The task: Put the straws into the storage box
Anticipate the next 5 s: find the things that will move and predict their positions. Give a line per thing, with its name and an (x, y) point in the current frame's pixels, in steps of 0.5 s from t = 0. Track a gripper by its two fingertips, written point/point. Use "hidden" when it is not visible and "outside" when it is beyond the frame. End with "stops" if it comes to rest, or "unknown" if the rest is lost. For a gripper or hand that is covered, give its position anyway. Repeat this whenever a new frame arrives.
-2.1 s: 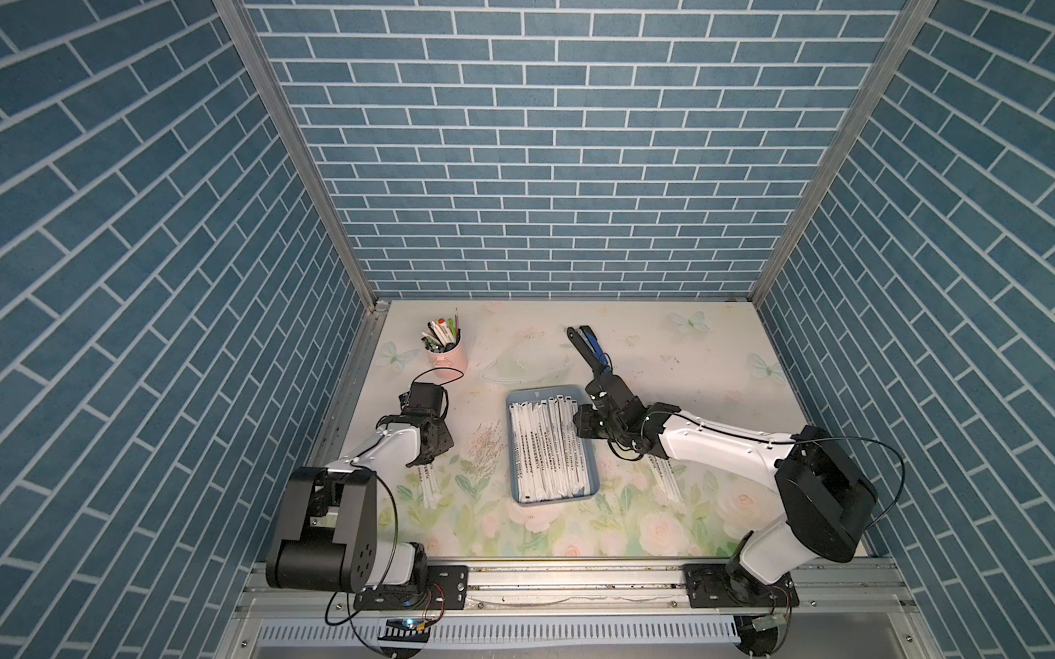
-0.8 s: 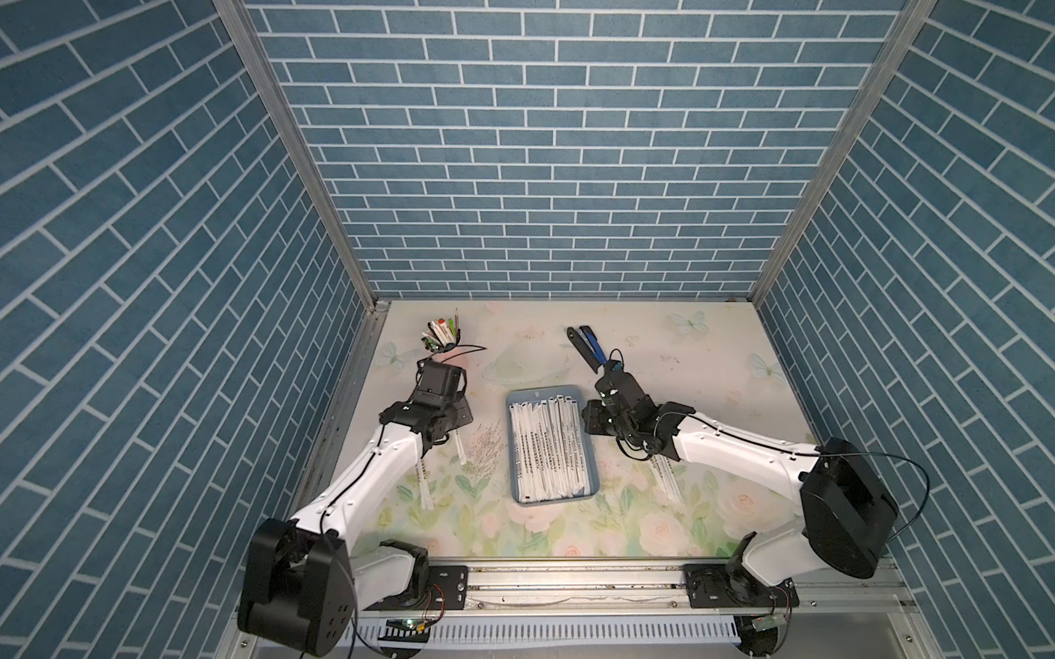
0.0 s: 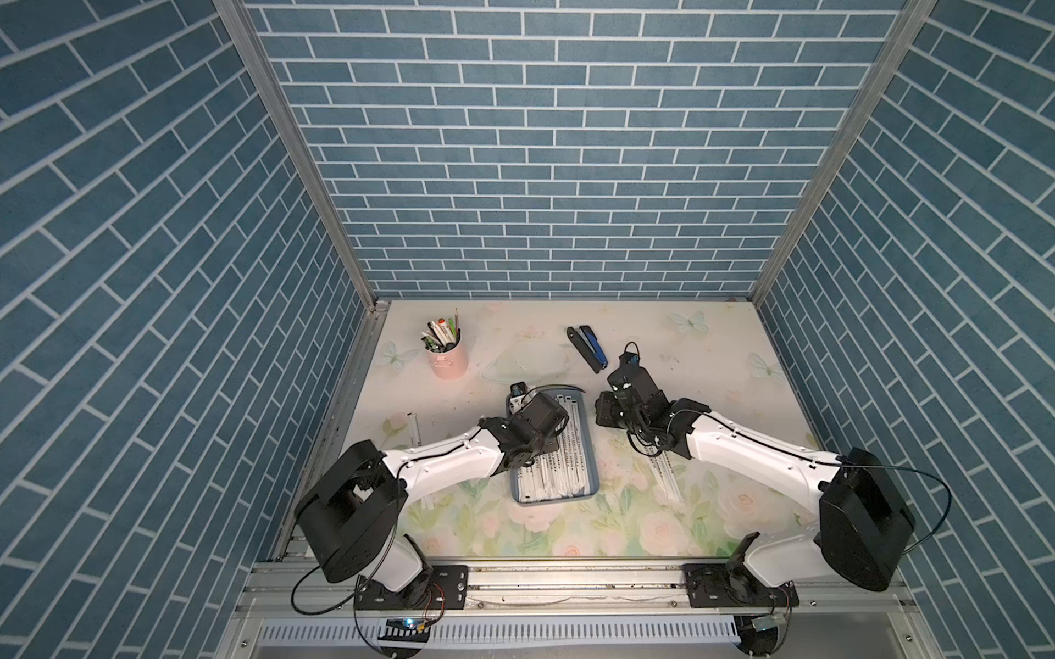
white wrapped straw: (651, 451) (651, 451) (651, 451) (651, 451) (651, 451) (649, 451) (612, 438) (566, 434) (536, 444) stops
robot's left gripper: (541, 435)/(542, 435) (540, 446)/(541, 446) (536, 446)/(545, 444) (491, 382)/(523, 377) (480, 394)/(511, 389) (486, 393)/(516, 388) (486, 393)/(516, 389) (478, 409)/(506, 402) (477, 412)/(505, 405) (481, 410)/(500, 405) (447, 413)/(460, 406)
robot's right gripper: (596, 404)/(604, 405) (597, 406)/(605, 407) (600, 408)/(609, 409) (649, 422)/(657, 422) (641, 444)/(648, 443) (640, 447)/(644, 446) (631, 438)/(632, 438) (554, 422)/(555, 422) (546, 439)/(547, 439) (541, 441)/(547, 441) (552, 414)/(563, 414)

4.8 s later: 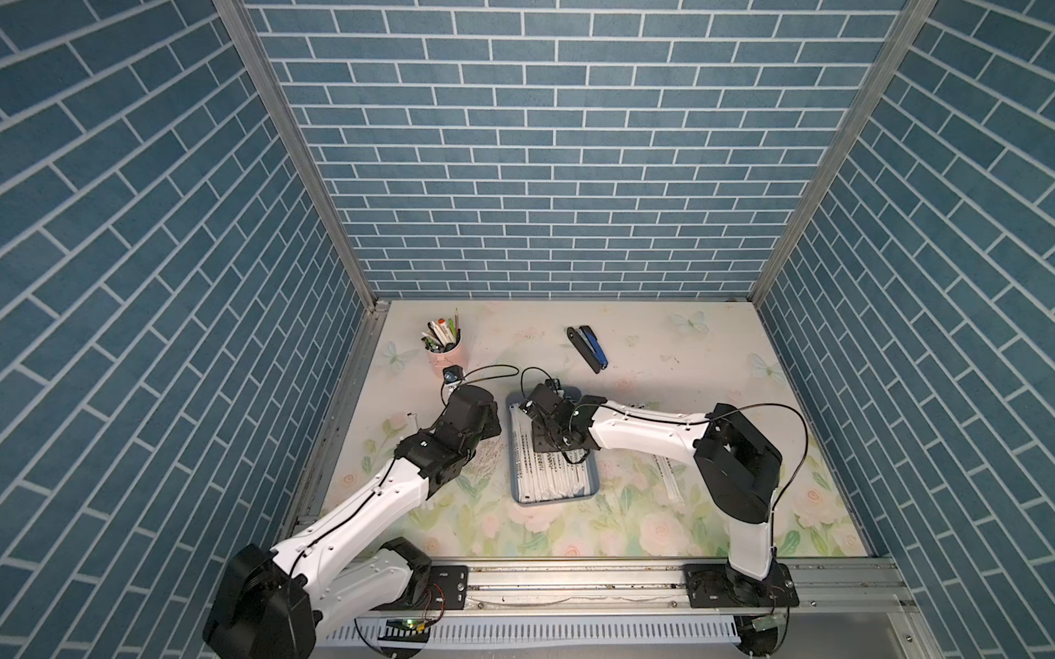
white wrapped straw: (422, 460) (422, 460) (422, 460) (422, 460) (426, 459) (429, 456) (442, 443) (496, 434) (549, 443) (556, 445) (559, 446)
robot's left gripper: (475, 409)/(490, 405) (420, 441)/(434, 433) (420, 452)/(432, 446) (419, 454)/(431, 448) (424, 447)/(436, 441) (421, 449)/(432, 443) (433, 443)/(434, 442) (501, 410)/(502, 410) (551, 427)/(552, 427) (558, 439)/(560, 439) (550, 438)/(560, 435)
robot's right gripper: (541, 437)/(552, 436) (562, 409)/(573, 409) (573, 415)/(584, 415) (573, 413)/(583, 414) (572, 413)/(582, 414) (572, 414)/(582, 414) (572, 412)/(582, 413) (585, 402)/(595, 403) (593, 398)/(603, 399) stops

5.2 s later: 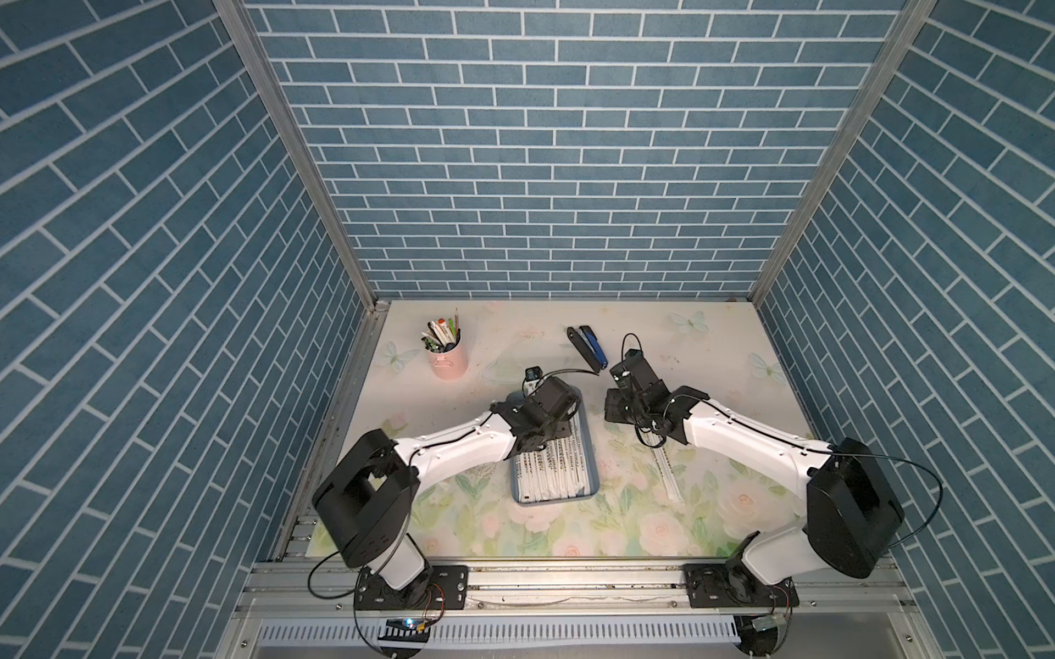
white wrapped straw: (658, 451) (658, 451) (658, 451) (658, 451) (658, 451) (654, 451) (642, 441) (613, 435) (583, 442) (570, 434) (575, 442)
robot's left gripper: (547, 422)/(562, 419) (515, 383)/(542, 381) (505, 382)/(532, 379) (502, 387)/(529, 384) (504, 391)/(530, 388) (503, 393)/(529, 390) (497, 391)/(524, 386) (490, 393)/(517, 388) (488, 397)/(515, 392) stops
robot's right gripper: (609, 403)/(619, 404) (648, 416)/(658, 417) (662, 428)/(675, 427) (654, 441)/(661, 441) (649, 444)/(657, 444) (649, 442)/(650, 442) (637, 431)/(638, 431) (613, 426)/(614, 426) (573, 436)/(574, 436) (564, 426)/(565, 426) (571, 433)/(572, 433)

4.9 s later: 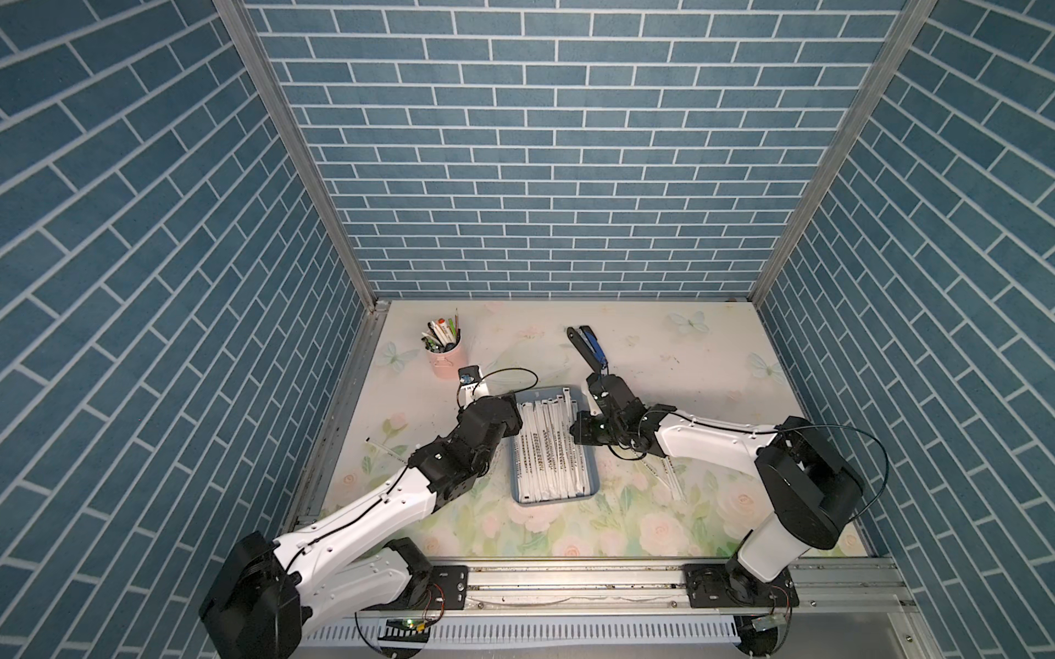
robot's left gripper: (487, 400)/(514, 394) (495, 404)/(521, 399) (473, 400)/(498, 392) (450, 411)/(474, 402) (454, 414)/(477, 405) (455, 413)/(479, 404) (414, 435)/(436, 421) (410, 472)/(427, 456) (412, 475)/(423, 464) (428, 461)/(428, 460) (433, 460)/(434, 459)
robot's right gripper: (570, 431)/(571, 431) (570, 443)/(571, 443) (569, 443)/(573, 443) (566, 430)/(575, 430) (569, 434)/(572, 434) (572, 439)/(573, 439) (568, 415)/(569, 415) (570, 411)/(571, 411) (581, 409)/(582, 409) (583, 400)/(586, 400) (585, 399)/(588, 399)

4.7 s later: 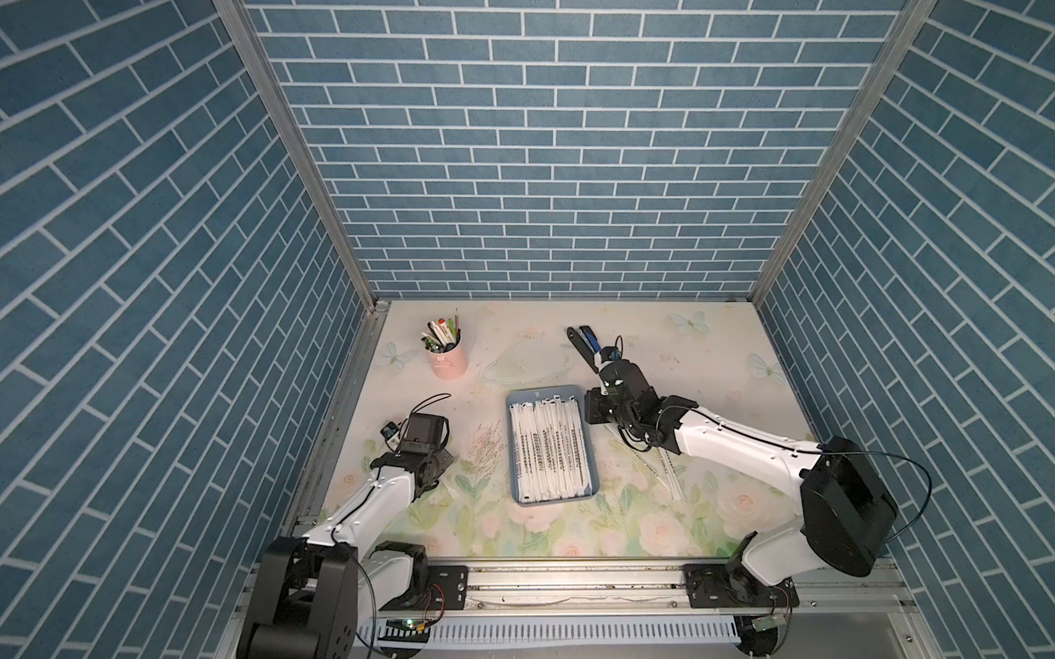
white wrapped straw: (417, 463) (417, 463) (418, 463) (423, 460) (434, 456) (450, 450) (524, 431) (569, 445) stops
robot's left gripper: (431, 465)/(432, 464) (437, 451)/(438, 451) (429, 461)/(440, 452) (432, 467)/(441, 461) (436, 459)/(437, 458) (448, 449)/(449, 449) (528, 425)/(529, 425) (569, 440)/(570, 440) (571, 445)/(578, 444) (562, 422)/(580, 420) (490, 398)/(519, 392)
robot's right gripper: (584, 398)/(587, 397) (585, 400)/(588, 399) (585, 400)/(588, 399) (585, 399)/(588, 399) (586, 399)/(588, 399) (587, 397)/(590, 397) (609, 386)/(612, 386) (622, 391)/(625, 392) (623, 393)/(626, 393) (629, 398)/(634, 398) (632, 442)/(645, 438)

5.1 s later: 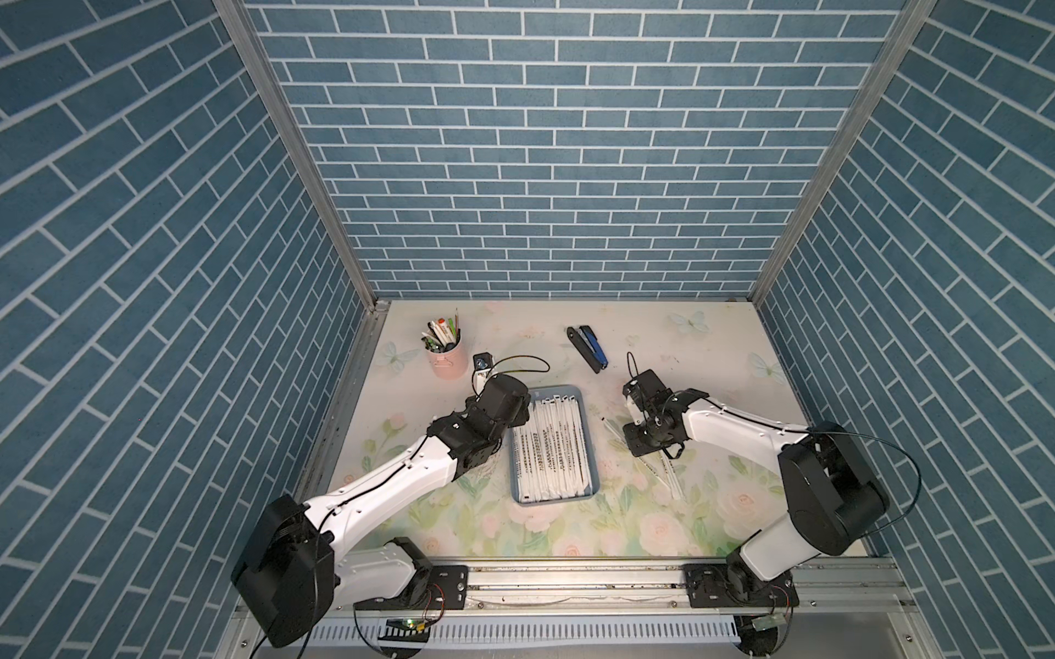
white wrapped straw: (636, 451) (632, 451) (632, 441) (630, 428) (588, 425) (572, 438) stops
robot's left gripper: (490, 398)/(519, 392) (494, 405)/(522, 401) (495, 407)/(523, 403) (495, 407)/(523, 403) (482, 405)/(510, 399) (479, 411)/(506, 405) (479, 412)/(506, 406) (479, 412)/(506, 406) (486, 423)/(514, 419) (488, 435)/(518, 433) (493, 436)/(522, 434)
robot's right gripper: (628, 447)/(642, 443) (627, 451)/(635, 447) (628, 447)/(629, 446) (631, 420)/(632, 421) (581, 410)/(582, 410) (577, 423)/(578, 423) (576, 430)/(581, 430) (580, 421)/(590, 421) (648, 439)/(657, 439) (649, 447)/(658, 447) (648, 447)/(651, 447)

